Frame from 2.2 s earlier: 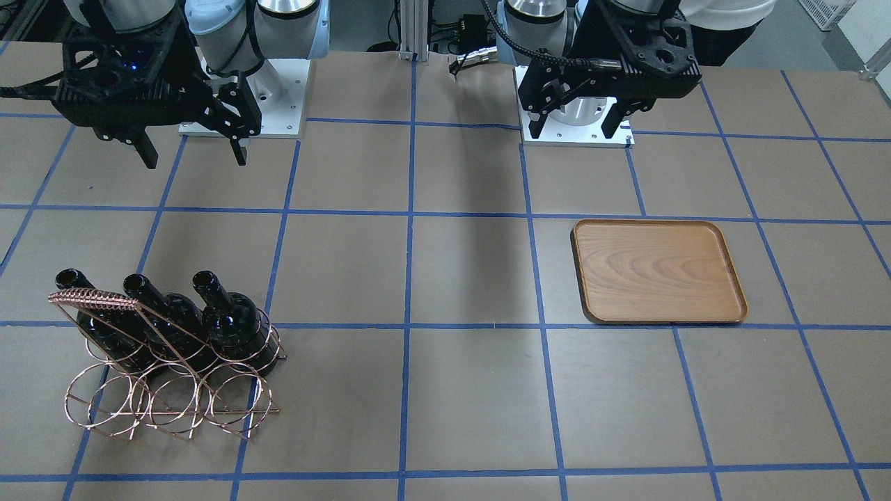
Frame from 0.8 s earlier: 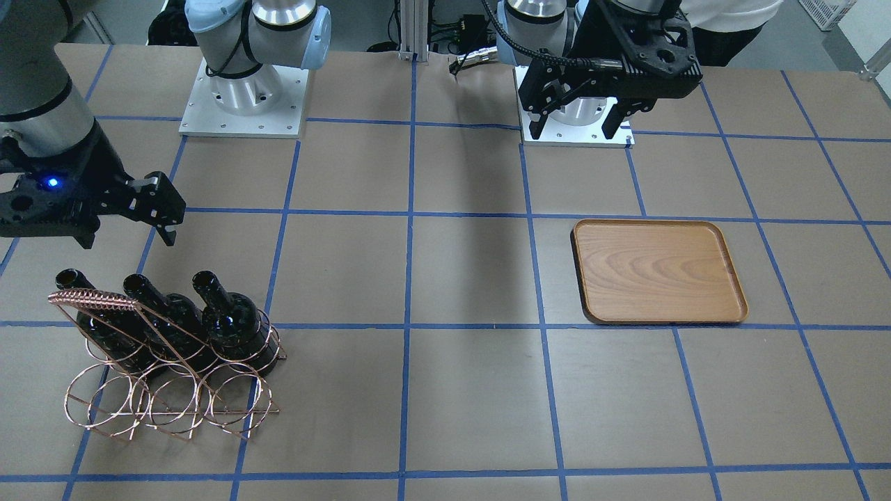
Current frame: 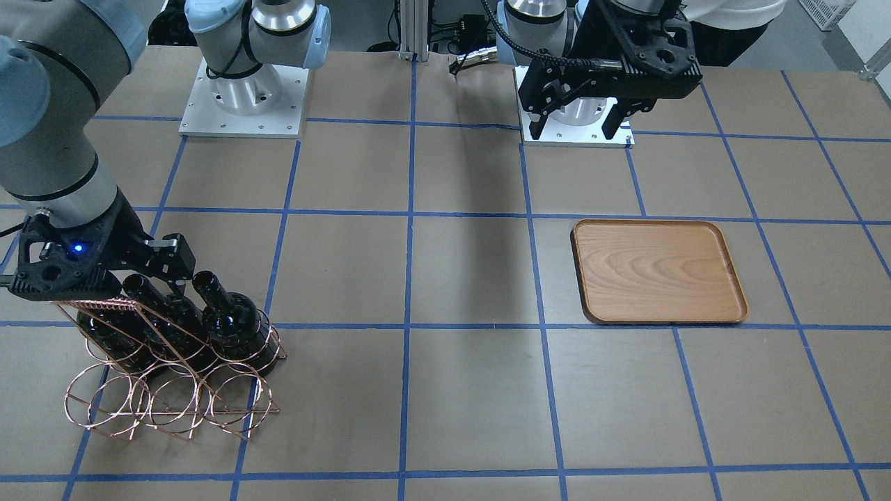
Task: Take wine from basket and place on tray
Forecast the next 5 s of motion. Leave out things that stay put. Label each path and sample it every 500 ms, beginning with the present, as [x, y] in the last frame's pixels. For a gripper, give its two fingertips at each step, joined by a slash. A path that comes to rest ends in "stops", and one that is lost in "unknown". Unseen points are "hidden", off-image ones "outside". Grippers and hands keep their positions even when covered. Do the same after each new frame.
dark wine bottle: [173, 327] [173, 327] [173, 327] [160, 297] [135, 236] [270, 215] [388, 225] [430, 251] [431, 258] [432, 265] [432, 266]
robot's left gripper: [593, 147]/[531, 146] [593, 147]/[531, 146] [593, 147]/[531, 146] [593, 147]/[531, 146] [593, 147]/[531, 146] [594, 147]/[531, 146] [596, 148]/[534, 146] [608, 152]/[545, 149] [615, 151]/[553, 150] stops
robot's right gripper: [176, 278]/[113, 279] [170, 280]/[121, 281] [161, 282]/[130, 283] [146, 279]/[119, 279] [101, 194]/[67, 193] [263, 128]/[234, 124] [408, 182]/[384, 179] [436, 207]/[415, 204] [438, 218]/[418, 215] [439, 215]/[405, 210] [399, 220]/[330, 213]

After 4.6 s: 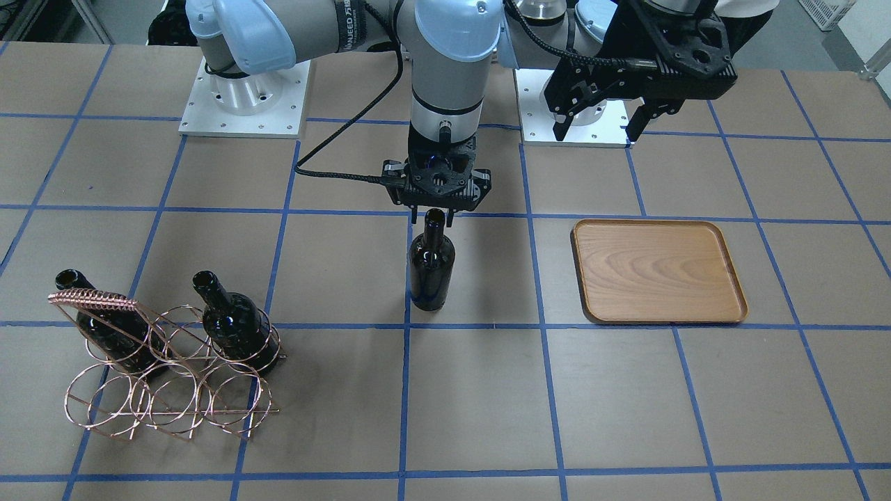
dark wine bottle: [432, 266] [432, 266] [432, 266] [432, 266] [432, 266] [432, 266] [432, 266] [440, 264] [453, 262] [466, 260] [525, 252]
robot's left gripper: [615, 150]/[553, 149] [615, 150]/[553, 149] [611, 158]/[549, 157] [599, 208]/[536, 207] [523, 224]/[462, 221] [463, 207]/[403, 205] [443, 206]/[385, 204] [449, 217]/[392, 215] [440, 222]/[404, 221] [450, 219]/[430, 219] [548, 211]/[528, 211]
robot's right gripper: [442, 216]/[400, 210] [378, 217]/[307, 211] [273, 183]/[194, 182] [251, 183]/[172, 182] [245, 183]/[165, 181] [242, 180]/[161, 178] [240, 187]/[157, 185] [239, 193]/[156, 191] stops

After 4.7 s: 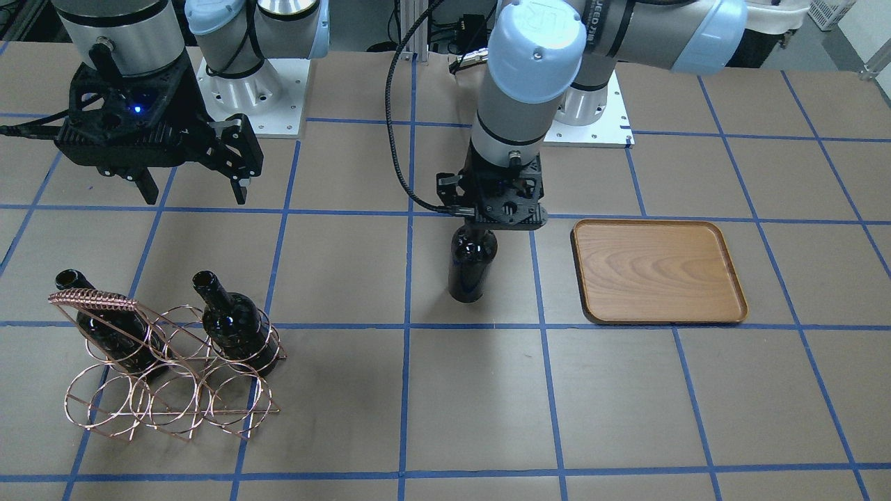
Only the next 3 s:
dark wine bottle: [472, 259] [564, 246] [657, 234] [683, 227] [680, 229] stops
robot's left gripper: [480, 215]/[460, 215] [602, 206]/[583, 206] [695, 192]/[677, 191] [699, 190]/[682, 189] [715, 191]/[676, 187] [741, 174]/[689, 172] [668, 155]/[602, 162]

